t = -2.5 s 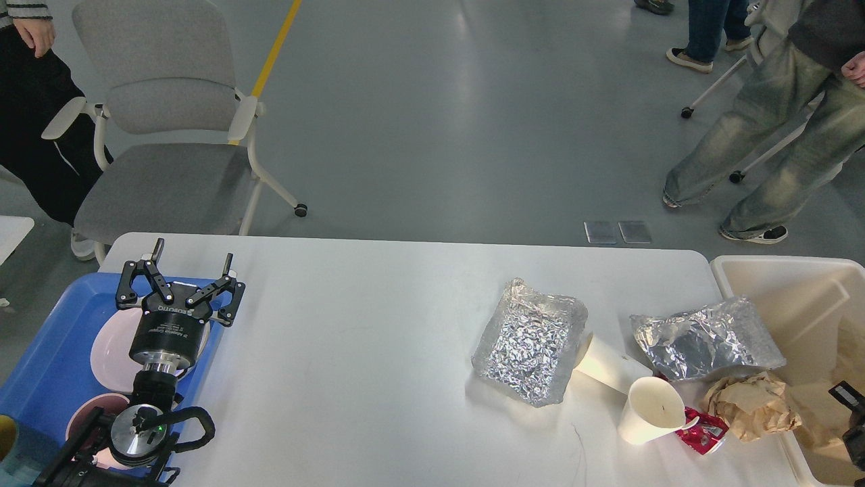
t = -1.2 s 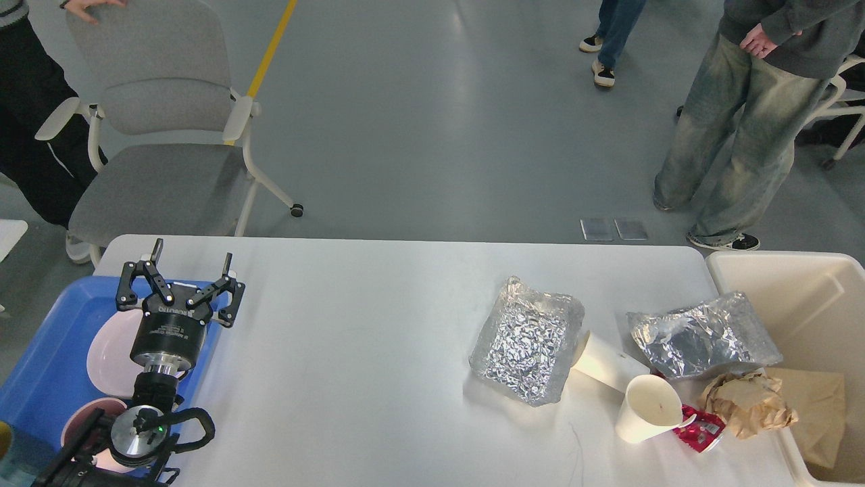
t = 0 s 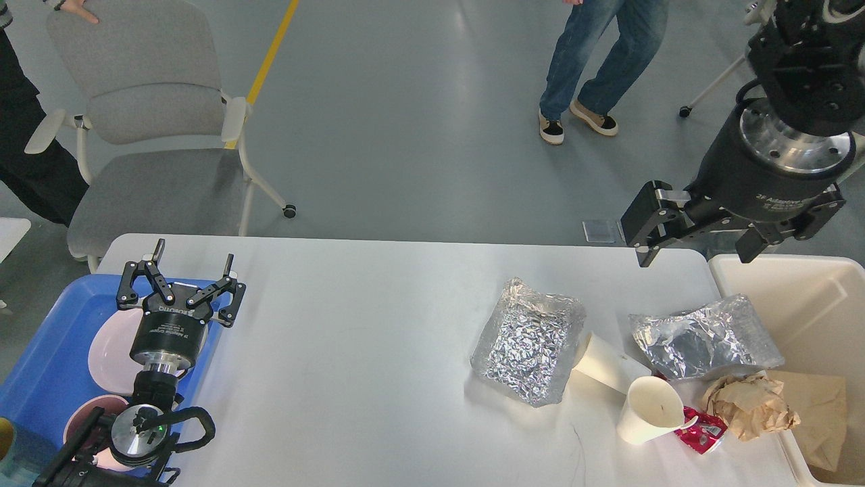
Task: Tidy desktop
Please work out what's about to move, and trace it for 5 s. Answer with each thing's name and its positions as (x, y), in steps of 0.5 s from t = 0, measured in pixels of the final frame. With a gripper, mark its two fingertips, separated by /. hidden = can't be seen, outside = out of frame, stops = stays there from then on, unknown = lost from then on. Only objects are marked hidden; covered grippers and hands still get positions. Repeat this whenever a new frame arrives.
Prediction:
crinkled foil tray: (528, 344) (528, 344) (528, 344) (528, 344) (527, 343) (499, 334) (468, 326) (531, 267) (677, 202) (814, 244) (831, 332)
robot's right gripper: (640, 257)/(731, 254) (558, 304)/(630, 317) (498, 351)/(543, 378) (469, 363)/(485, 408) (497, 383)/(509, 419) (505, 397)/(505, 397) (497, 377)/(497, 377) (598, 296)/(598, 296) (698, 241)/(698, 241) outside outside

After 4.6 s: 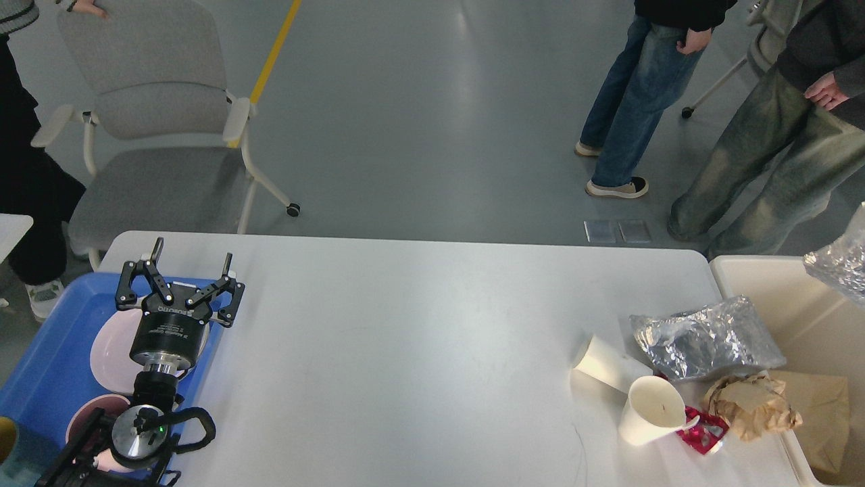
crinkled foil tray: (845, 262) (827, 355) (820, 389) (816, 431) (815, 438) stops
flat brown paper bag: (808, 415) (811, 424) stops
robot's right gripper: outside outside (858, 406)/outside (864, 398)/outside outside (702, 216)/(783, 215) (625, 288)/(709, 288) (614, 335)/(687, 344) (682, 318)/(740, 350) (658, 326)/(701, 363) (685, 316)/(729, 356)

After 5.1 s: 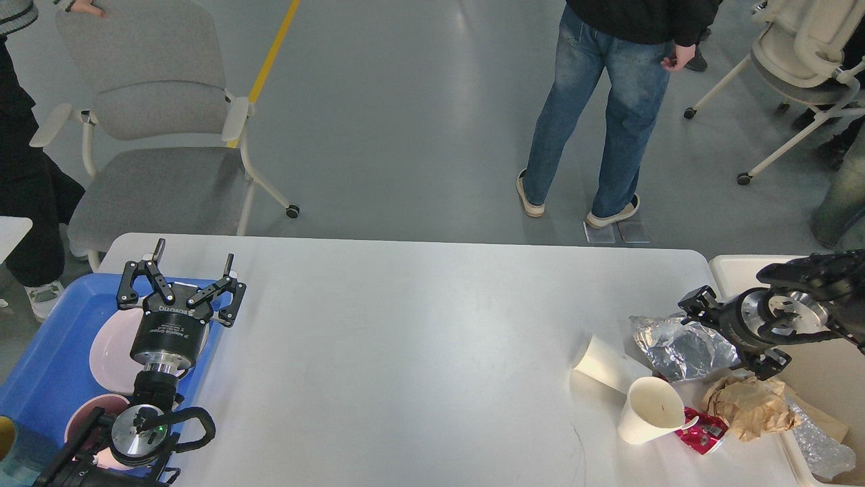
flattened smooth foil tray: (704, 341) (703, 340) (699, 338) (686, 317) (691, 275) (684, 293) (824, 236) (859, 333) (840, 413) (828, 438) (816, 445)
crumpled brown paper: (752, 405) (759, 413) (764, 420) (762, 414) stops
white paper cup: (651, 410) (651, 410) (651, 410) (645, 440) (642, 453) stops
white paper cup: (612, 367) (612, 367) (612, 367) (598, 374) (592, 377) (584, 383) stops
crushed red can: (689, 417) (689, 417) (689, 418) (680, 428) stops
robot's right gripper: (686, 321)/(729, 362) (690, 349)/(723, 386) (686, 364)/(694, 375) (688, 370)/(688, 370) (714, 305)/(714, 305) (734, 314)/(734, 314) outside outside outside outside outside

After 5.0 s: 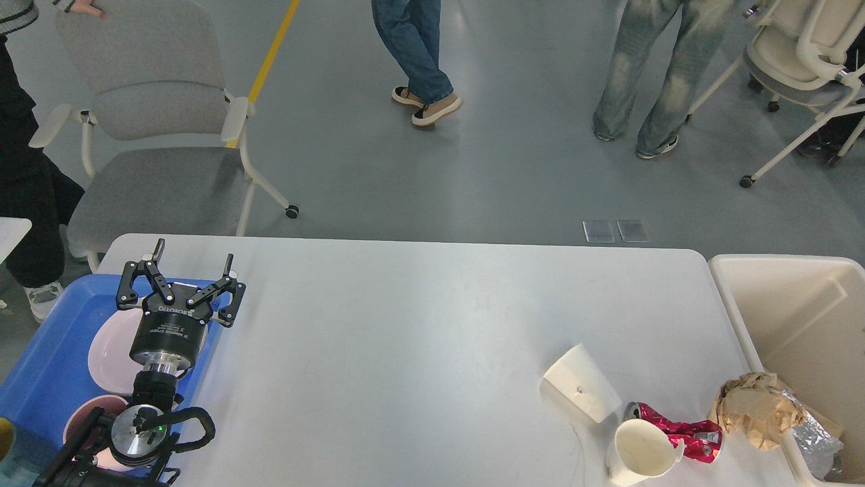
robot's right gripper: outside (731, 260)/(806, 267) (684, 306)/(772, 302) (761, 293)/(844, 316) (761, 354)/(828, 390) (748, 387)/(810, 422) (728, 401)/(775, 432) (765, 425)/(765, 425) (767, 392)/(767, 392) (796, 320)/(796, 320) outside

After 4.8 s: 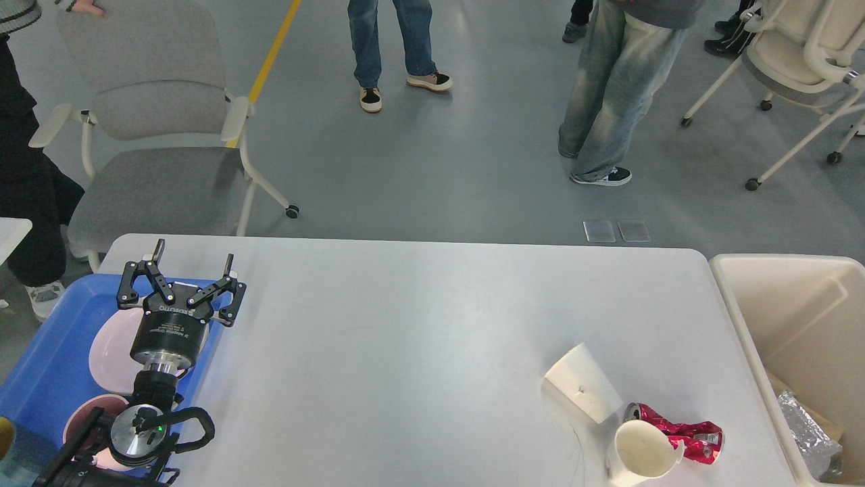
flattened smooth foil tray: (812, 441) (812, 441) (812, 441) (812, 441) (816, 451) (819, 460) stops
crumpled brown paper: hidden hidden (846, 422) (835, 426) (816, 425) (807, 423) stops
robot's right gripper: outside outside outside (828, 405)/outside (827, 394)/outside (782, 304)/(851, 328) (713, 293)/(798, 292) (684, 333)/(770, 337) (641, 337)/(717, 358) (590, 383)/(650, 413) (582, 415)/(639, 444)

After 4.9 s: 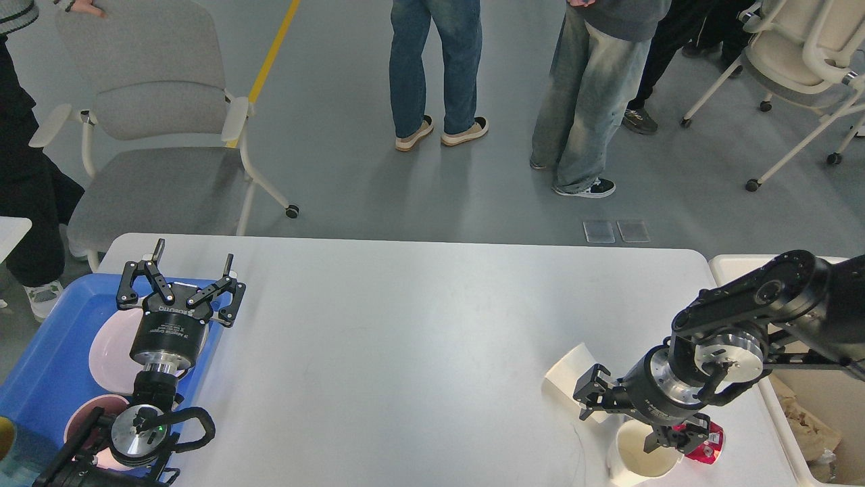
white paper cup: (642, 453) (644, 457) (641, 460) (678, 422) (738, 367) hidden hidden hidden (824, 460) stops
robot's right gripper: (580, 414)/(637, 443) (587, 424)/(633, 448) (606, 448)/(606, 448) (607, 449)/(607, 449) (684, 363)/(684, 363) (810, 315)/(810, 315) outside (821, 403)/(821, 403) (802, 383)/(857, 424) (766, 343)/(826, 374) (657, 294)/(730, 294)

